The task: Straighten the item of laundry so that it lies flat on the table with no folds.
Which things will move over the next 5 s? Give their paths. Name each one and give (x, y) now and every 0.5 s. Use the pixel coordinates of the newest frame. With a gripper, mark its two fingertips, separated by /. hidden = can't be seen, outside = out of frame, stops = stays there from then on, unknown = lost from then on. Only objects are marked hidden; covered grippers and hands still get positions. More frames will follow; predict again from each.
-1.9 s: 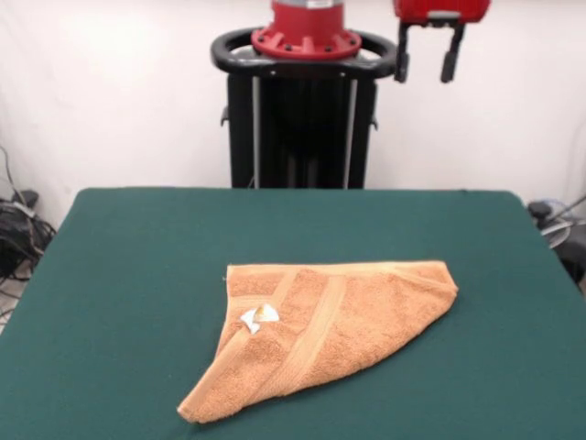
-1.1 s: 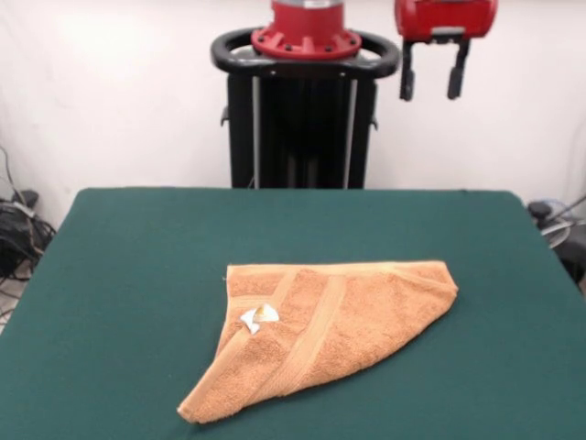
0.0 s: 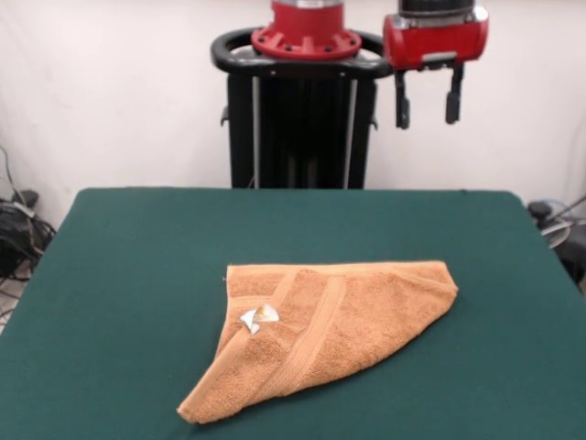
gripper: (449, 120)/(415, 125) (437, 127)/(404, 131) (423, 136)/(392, 141) (422, 164)/(393, 169) (444, 201)/(417, 208) (423, 220)/(395, 226) (401, 214)/(371, 219) (398, 218)/(368, 223) (388, 241)/(358, 246) (347, 249)/(319, 254) (328, 256)/(300, 261)

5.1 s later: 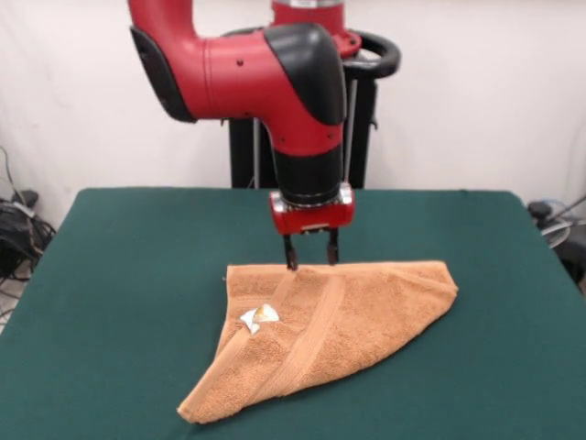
gripper: (332, 263)/(304, 268) (360, 281)/(333, 287) (367, 283)/(340, 289) (363, 294)/(334, 300) (340, 292)/(310, 297) (314, 280)/(282, 284) (318, 283)/(287, 287) (322, 285)/(292, 290) (307, 291)/(275, 295) (301, 300)/(270, 304) (328, 307)/(298, 313)

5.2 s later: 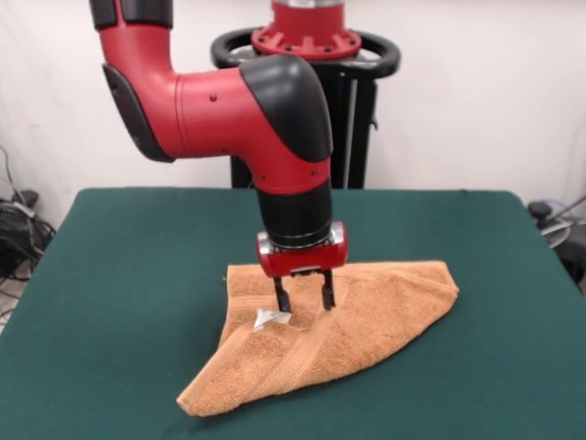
gripper: (330, 309)/(300, 314) (316, 309)/(286, 314) (305, 307)/(274, 311) (301, 305)/(269, 309) (305, 305)/(274, 310) (310, 310)/(280, 316) (314, 314)/(285, 319) stops

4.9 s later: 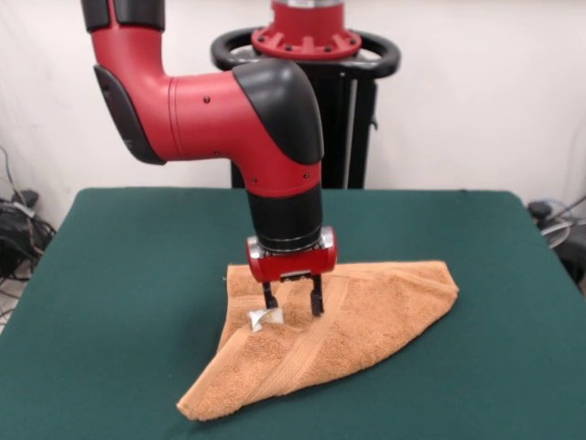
gripper: (318, 315)/(288, 321) (303, 318)/(303, 318) (307, 318)/(307, 318) (320, 306)/(320, 306) (360, 262)/(360, 262) (388, 262)/(388, 262) (388, 272)/(378, 274) (368, 267)/(334, 272) (295, 250)/(261, 253) (298, 235)/(266, 238) (320, 239)/(290, 244)

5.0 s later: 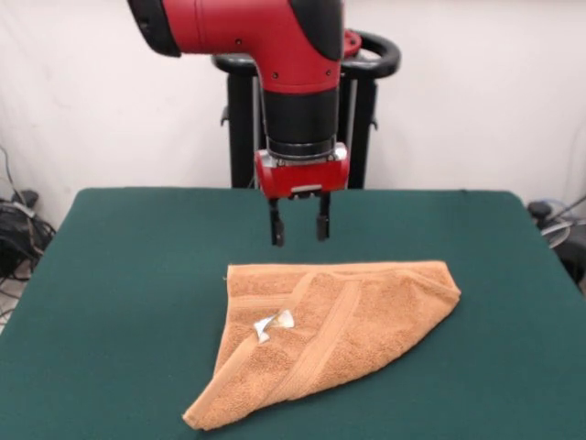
gripper: (322, 238)/(292, 243) (322, 240)/(293, 245) (311, 240)/(282, 243) (319, 243)/(291, 246) (351, 249)/(323, 252) (359, 254)/(332, 258) (354, 256)/(327, 260) (346, 261)/(319, 264) (347, 266)/(318, 269) (347, 272)/(318, 275) (349, 275)/(319, 278)

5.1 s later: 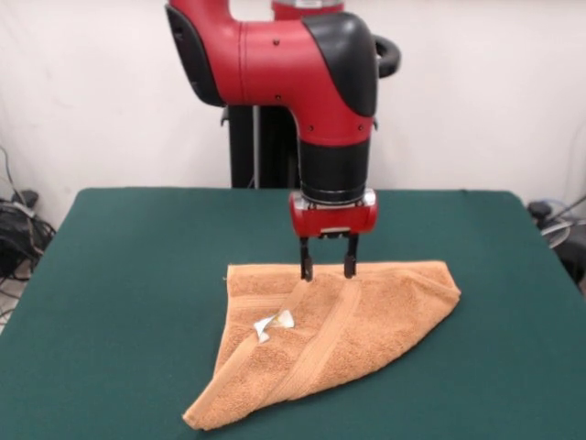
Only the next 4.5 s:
gripper: (347, 277)/(318, 280) (323, 285)/(294, 287) (319, 286)/(291, 289) (315, 289)/(288, 292) (318, 286)/(291, 289) (325, 281)/(297, 284) (332, 281)/(305, 285) (336, 284)/(309, 288) (336, 285)/(309, 289) (324, 287)/(324, 287)

